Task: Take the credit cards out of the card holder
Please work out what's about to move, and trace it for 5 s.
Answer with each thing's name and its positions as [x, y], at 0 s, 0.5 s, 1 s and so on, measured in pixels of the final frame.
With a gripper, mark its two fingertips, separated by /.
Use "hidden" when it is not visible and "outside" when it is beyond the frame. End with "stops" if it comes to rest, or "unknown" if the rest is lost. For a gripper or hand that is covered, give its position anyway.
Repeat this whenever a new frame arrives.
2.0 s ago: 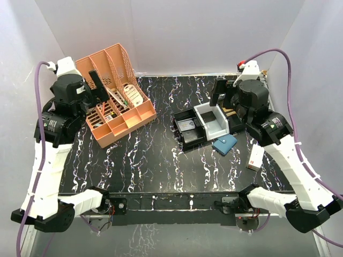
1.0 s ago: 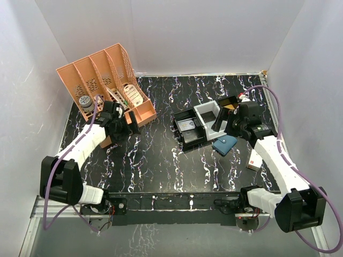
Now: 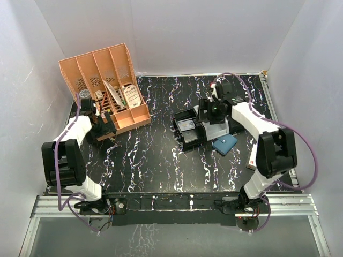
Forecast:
black and white three-bin tray: [210, 122] [198, 125] [186, 126] stops
blue card holder: [225, 145] [224, 147] [225, 148] [224, 148] [224, 148] [218, 155] [214, 157] [205, 160] [192, 162] [189, 163] [189, 163]
robot's left gripper: [97, 136]/[113, 129] [100, 128]/[115, 120] [110, 129]/[123, 122] [124, 130]/[137, 127] [129, 133]/[142, 132] [129, 136]/[142, 136] [138, 140]/[151, 142] [142, 143]/[154, 145] [158, 149]/[167, 151] [173, 157]/[184, 159] [179, 159]/[189, 163]
robot's right gripper: [196, 122]/[209, 123] [177, 128]/[188, 127] [169, 126]/[184, 123] [227, 132]/[239, 138] [224, 145]/[233, 150] [218, 157]/[223, 160] [215, 152]/[223, 156] [213, 154]/[219, 158] [193, 164]/[199, 165] [196, 156]/[203, 159] [194, 158]/[200, 162]

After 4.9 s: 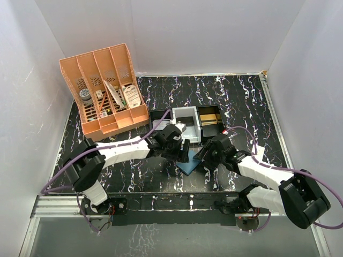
robot's left gripper: [178, 157]/[190, 161] [182, 169]/[188, 172] [180, 169]/[188, 172] [176, 159]/[188, 163] [177, 159]/[187, 162] [176, 158]/[187, 161] [176, 157]/[185, 159] [174, 157]/[182, 158] [160, 152]/[167, 153] [165, 151]/[184, 154] [171, 152]/[187, 158]
robot's right gripper: [195, 158]/[201, 162] [191, 158]/[195, 162] [190, 160]/[192, 160] [190, 159]/[191, 159] [190, 159]/[191, 160] [190, 159]/[192, 160] [190, 159]/[191, 160] [190, 160]/[191, 160] [191, 163]/[192, 163] [191, 164]/[193, 164] [191, 159]/[197, 162]

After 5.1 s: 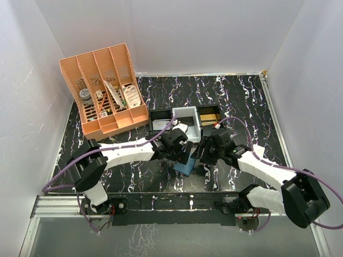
blue card holder: [185, 164] [185, 164] [183, 162] [182, 162] [182, 162] [182, 162] [182, 161] [183, 164] [182, 167] [174, 166] [169, 165]
robot's left gripper: [172, 153]/[188, 159] [173, 152]/[187, 160] [174, 152]/[183, 157] [174, 152]/[180, 155] [173, 154]/[175, 156] [172, 157]/[172, 157] [177, 155]/[177, 155] [180, 159]/[180, 159] [181, 160]/[181, 160] [164, 156]/[164, 156] [148, 168]/[148, 168]
robot's right gripper: [192, 157]/[199, 160] [196, 152]/[202, 157] [196, 153]/[202, 158] [196, 155]/[202, 159] [195, 156]/[201, 160] [191, 158]/[198, 163] [186, 155]/[191, 157] [186, 162]/[192, 165] [188, 162]/[195, 166] [184, 153]/[192, 158] [181, 155]/[187, 159]

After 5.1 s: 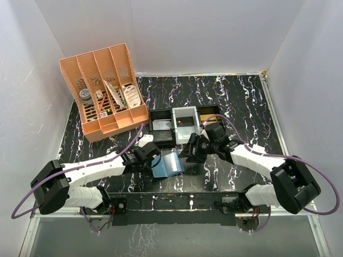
robot's right gripper: [179, 156]/[185, 160] [172, 160]/[178, 162] [171, 161]/[178, 163] [170, 163]/[176, 164] [163, 163]/[168, 164] [160, 164]/[165, 166] [156, 165]/[161, 166] [153, 166]/[161, 166] [168, 155]/[177, 156] [170, 160]/[179, 161] [172, 162]/[179, 163]

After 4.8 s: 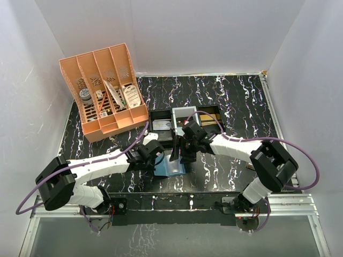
blue card holder: [169, 165] [170, 166] [172, 166] [174, 165] [174, 165] [175, 165] [176, 165] stops
robot's left gripper: [152, 165]/[152, 165] [152, 166]/[152, 166] [153, 167]/[153, 167] [156, 168]/[156, 168] [156, 168]/[156, 168] [157, 168]/[157, 168] [157, 167]/[157, 167] [159, 166]/[159, 166] [159, 167]/[159, 167] [154, 165]/[159, 166] [153, 155]/[166, 157]
robot's right gripper: [171, 160]/[179, 162] [168, 163]/[175, 165] [162, 161]/[168, 164] [173, 159]/[183, 161] [174, 160]/[186, 162] [177, 162]/[184, 163] [177, 161]/[184, 162] [169, 159]/[172, 160] [167, 163]/[171, 164] [170, 162]/[176, 163] [173, 150]/[180, 151]

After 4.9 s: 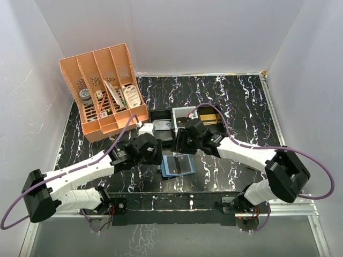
robot's left gripper: [151, 156]/[164, 158] [167, 159]/[172, 160] [167, 166]/[167, 166] [167, 165]/[167, 165] [167, 165]/[167, 165] [165, 165]/[165, 165] [166, 156]/[173, 157] [170, 161]/[172, 161] [171, 171]/[171, 171] stops
robot's right gripper: [172, 150]/[179, 151] [176, 151]/[182, 153] [173, 159]/[178, 160] [173, 162]/[177, 163] [176, 162]/[176, 162] [179, 160]/[179, 160] [178, 162]/[178, 162] [176, 166]/[176, 166] [177, 165]/[177, 165] [178, 164]/[178, 164] [181, 168]/[182, 169]

